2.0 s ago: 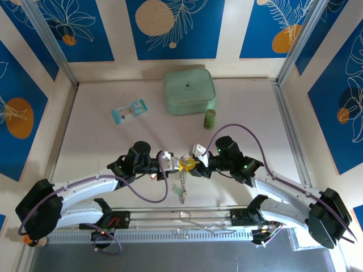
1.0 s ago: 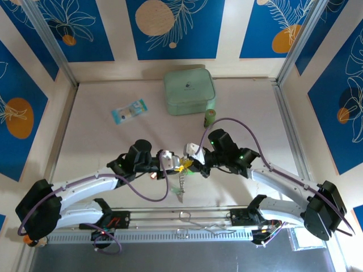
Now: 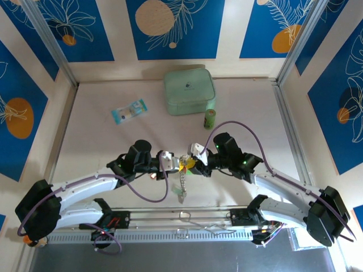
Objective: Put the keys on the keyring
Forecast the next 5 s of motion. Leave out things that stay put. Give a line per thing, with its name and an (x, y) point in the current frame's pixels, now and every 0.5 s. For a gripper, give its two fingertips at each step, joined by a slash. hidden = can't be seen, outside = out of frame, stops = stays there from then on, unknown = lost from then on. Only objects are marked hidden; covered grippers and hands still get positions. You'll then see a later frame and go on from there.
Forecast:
robot's left gripper: (183, 166)/(183, 166) (183, 166)/(183, 166) (183, 166)/(183, 166) (183, 166)/(183, 166) (183, 167)/(183, 167) (183, 166)/(183, 166) (183, 165)/(183, 165) (183, 165)/(183, 165) (183, 166)/(183, 166) (183, 164)/(183, 168) (172, 141)/(178, 152)

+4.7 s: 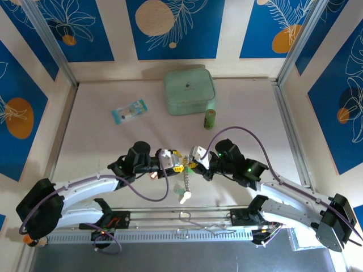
large metal keyring with tagged keys: (186, 175) (173, 167) (173, 162) (179, 163) (181, 164) (181, 164) (181, 164) (180, 164) (179, 162) (178, 160) (176, 159)
robot's left gripper: (181, 158)/(183, 167) (153, 123)/(165, 132) (134, 120)/(148, 124) (135, 121)/(149, 125) stops
robot's right gripper: (190, 165)/(191, 164) (180, 157)/(180, 156) (184, 151)/(184, 150) (201, 161)/(202, 159) (201, 157)/(204, 150) (188, 174)/(190, 167) (193, 176)/(192, 170) (194, 176)/(193, 170) (193, 172)/(193, 171) (193, 170)/(193, 169) (191, 170)/(191, 167)

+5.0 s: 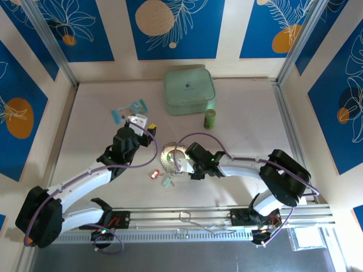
robot's left gripper: (137, 120)/(151, 125) (137, 120)/(151, 125) (137, 120)/(151, 125) (140, 120)/(153, 126) (166, 140)/(169, 147) (176, 153)/(176, 160) (178, 154)/(178, 159) (178, 154)/(177, 159) (178, 154)/(178, 158) (173, 154)/(173, 160) (175, 155)/(174, 160)
robot's right gripper: (191, 170)/(191, 167) (190, 168)/(190, 166) (188, 166)/(188, 165) (188, 160)/(188, 160) (185, 157)/(185, 157) (183, 158)/(184, 158) stops

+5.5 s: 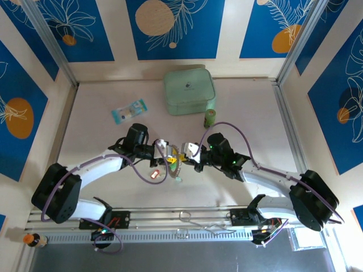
robot's left gripper: (176, 154)/(175, 159) (176, 155)/(176, 159) (176, 158)/(176, 158) (174, 149)/(174, 149) (176, 147)/(176, 147) (175, 151)/(175, 151) (176, 153)/(176, 153) (175, 143)/(175, 152) (170, 152)/(170, 160) (174, 150)/(174, 158) (175, 155)/(175, 156)
robot's right gripper: (180, 157)/(180, 157) (180, 158)/(180, 158) (179, 160)/(180, 156) (188, 159)/(189, 154) (186, 153)/(187, 146) (181, 155)/(182, 149) (180, 154)/(180, 152) (182, 154)/(182, 154) (183, 156)/(183, 155) (181, 157)/(181, 156) (178, 157)/(178, 157)

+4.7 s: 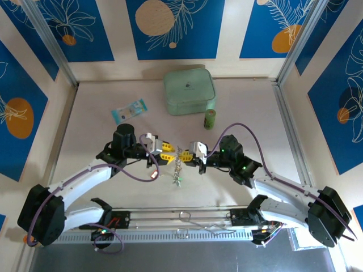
large metal keyring with tagged keys: (178, 165) (176, 165) (178, 163) (178, 166) (178, 166) (179, 165) (179, 165) (177, 166) (177, 166) (178, 165) (168, 163)
robot's right gripper: (180, 157)/(180, 157) (178, 157)/(178, 156) (181, 158)/(183, 152) (179, 159)/(180, 154) (178, 156)/(178, 156) (182, 155)/(182, 155) (180, 157)/(180, 157) (177, 157)/(177, 157) (177, 156)/(177, 156) (176, 156)/(176, 155) (183, 155)/(186, 147)

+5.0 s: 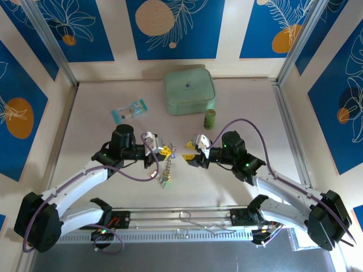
large metal keyring with tagged keys: (168, 163) (170, 151) (150, 140) (140, 144) (142, 142) (143, 139) (143, 140) (152, 146) (163, 160) (167, 166) (168, 166)
key with red tag: (157, 174) (157, 174) (157, 174) (157, 174) hidden hidden hidden (171, 178) (180, 177) (185, 176) (187, 177)
robot's left gripper: (171, 153)/(171, 153) (166, 140)/(166, 140) (140, 125)/(140, 125) (132, 127)/(132, 127) (132, 127)/(132, 127) (133, 126)/(133, 126) (134, 127)/(134, 127) (149, 137)/(149, 137) (162, 151)/(162, 151) (166, 161)/(166, 161) (166, 157)/(166, 157)
robot's right gripper: (183, 155)/(186, 147) (184, 155)/(187, 147) (170, 169)/(174, 161) (156, 181)/(157, 173) (154, 178)/(155, 173) (154, 177)/(155, 174) (156, 175)/(156, 175) (174, 174)/(174, 174) (189, 173)/(190, 173) (191, 175)/(192, 175) (190, 177)/(193, 176)

